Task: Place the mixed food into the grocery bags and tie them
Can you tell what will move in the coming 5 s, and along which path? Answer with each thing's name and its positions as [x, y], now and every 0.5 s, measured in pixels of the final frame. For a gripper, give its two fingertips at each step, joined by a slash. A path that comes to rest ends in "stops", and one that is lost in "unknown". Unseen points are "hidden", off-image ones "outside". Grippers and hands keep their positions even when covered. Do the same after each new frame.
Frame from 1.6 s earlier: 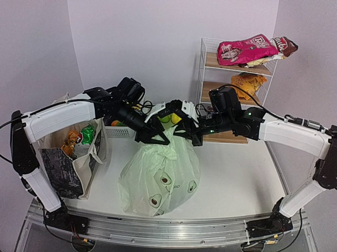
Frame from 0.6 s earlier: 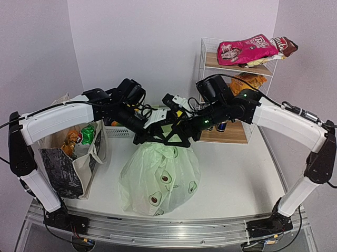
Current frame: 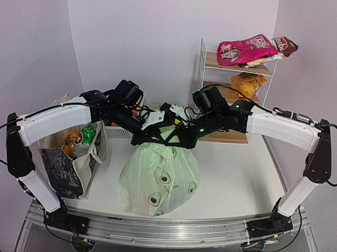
green avocado-print plastic bag: [158, 175] [159, 175] [159, 175] [159, 175] [159, 174] [159, 176] [159, 178] [158, 178] [158, 177] [154, 177] [151, 180]
robot's left gripper: [165, 142]/[165, 142] [155, 133]/[153, 151] [151, 151]/[151, 152] [149, 144]/[149, 145] [148, 139]/[146, 152] [162, 128]/[163, 148] [166, 129]/[166, 144] [168, 133]/[167, 149] [166, 146]/[165, 151] [158, 143]/[158, 144] [148, 150]/[148, 151]
robot's right gripper: [166, 143]/[167, 141] [169, 142]/[169, 142] [171, 142]/[171, 142] [175, 138]/[176, 138] [170, 141]/[170, 141] [169, 141]/[169, 141] [171, 147]/[171, 147] [173, 145]/[173, 145] [170, 143]/[170, 143] [163, 156]/[174, 141] [154, 144]/[161, 138]

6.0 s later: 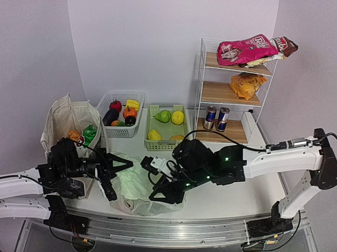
green avocado-print plastic bag: [146, 186] [146, 187] [147, 188] [145, 192] [143, 195] [145, 195] [143, 189] [143, 186] [140, 180] [138, 176] [137, 172]
robot's left gripper: [132, 163]/[132, 164] [130, 167]/[130, 168] [128, 169]/[128, 169] [128, 170]/[128, 171] [125, 177]/[125, 178] [124, 178]/[124, 178] [138, 156]/[138, 157] [143, 161]/[143, 162] [139, 153]/[139, 153] [135, 146]/[135, 146] [135, 142]/[135, 143]
robot's right gripper: [151, 197]/[154, 189] [141, 178]/[148, 165] [140, 180]/[140, 180] [139, 195]/[139, 195] [137, 207]/[138, 201] [152, 184]/[160, 169] [147, 189]/[153, 168] [141, 167]/[156, 144] [138, 156]/[153, 140] [141, 150]/[151, 141] [146, 148]/[147, 147]

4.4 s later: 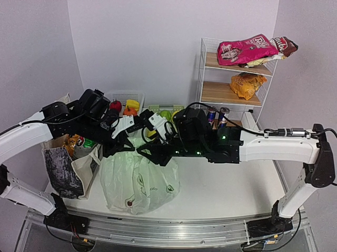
green avocado-print plastic bag: [138, 177] [136, 173] [142, 170] [148, 168] [152, 167] [148, 174] [143, 181] [143, 180] [156, 173] [155, 175] [160, 163]
robot's left gripper: [135, 149]/[135, 149] [135, 143]/[135, 144] [136, 135]/[136, 135] [140, 134]/[140, 134] [141, 129]/[141, 130] [136, 139]/[136, 140] [138, 147]/[137, 153] [133, 137]/[132, 154] [135, 135]/[133, 155] [147, 146]/[147, 151] [141, 122]/[141, 123]
robot's right gripper: [139, 150]/[147, 142] [144, 150]/[148, 147] [159, 142]/[160, 142] [167, 144]/[167, 144] [164, 150]/[164, 150] [160, 171]/[165, 167] [149, 165]/[162, 147] [154, 148]/[154, 148] [179, 154]/[179, 154] [173, 152]/[173, 152] [212, 151]/[212, 151]

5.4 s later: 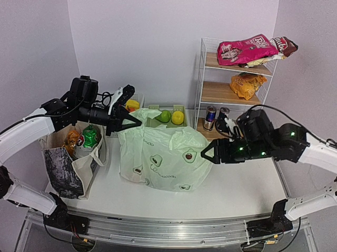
green avocado-print plastic bag: [163, 154] [161, 155] [158, 155] [158, 155] [158, 153] [158, 152] [156, 154] [152, 154] [159, 152] [172, 147] [175, 162]
robot's left gripper: [140, 123]/[141, 123] [142, 125]/[142, 125] [141, 127]/[141, 127] [141, 128]/[141, 128] [138, 126]/[138, 126] [136, 124]/[136, 125] [141, 124]/[141, 125] [139, 123]/[138, 123] [138, 123]/[138, 123] [140, 121]/[140, 122] [146, 134]/[146, 134]
robot's right gripper: [202, 154]/[214, 155] [181, 155]/[181, 125] [183, 136]/[175, 113] [177, 141]/[170, 128] [179, 115]/[179, 115] [239, 100]/[239, 100] [213, 112]/[228, 106] [190, 119]/[206, 118] [193, 107]/[198, 107] [217, 103]/[217, 103] [199, 102]/[199, 102]

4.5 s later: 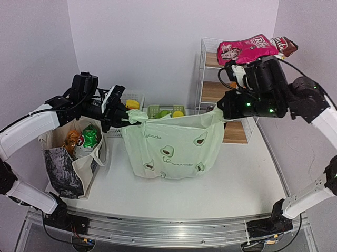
green avocado-print plastic bag: [173, 146] [175, 163] [173, 166] [174, 164] [174, 164] [174, 164] [174, 164] [174, 166] [173, 170] stops
robot's left gripper: [141, 120]/[140, 121] [146, 135]/[145, 135] [144, 138]/[143, 140] [143, 138]/[141, 141] [143, 138]/[140, 143] [142, 138]/[140, 143] [142, 136]/[140, 141] [145, 136]/[145, 136] [164, 142]/[163, 143] [164, 148]/[164, 148] [168, 147]/[167, 147]
robot's right gripper: [219, 104]/[219, 104] [198, 104]/[198, 104] [167, 106]/[193, 97] [207, 86]/[215, 82] [223, 105]/[219, 100] [217, 137]/[211, 124] [200, 133]/[193, 116] [180, 131]/[180, 130] [168, 139]/[168, 139] [166, 148]/[176, 139] [172, 154]/[178, 139]

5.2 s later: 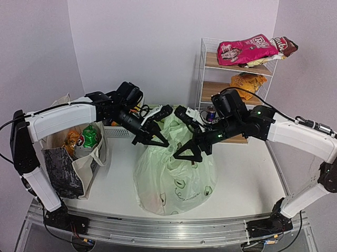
robot's left gripper: [168, 145]/[168, 145] [169, 144]/[169, 144] [169, 134]/[165, 149] [168, 102]/[165, 118] [177, 121]/[176, 122] [170, 125]/[170, 125] [176, 148]/[176, 149] [176, 158]/[176, 158] [174, 160]/[174, 160] [173, 156]/[173, 157] [174, 156]/[174, 156]
robot's right gripper: [175, 156]/[180, 139] [170, 143]/[175, 135] [175, 135]/[175, 135] [174, 140]/[174, 140] [175, 140]/[175, 140] [180, 138]/[181, 137] [179, 140]/[179, 140] [177, 141]/[183, 143] [184, 147]/[191, 145] [192, 146]/[204, 141] [182, 140]/[192, 132]

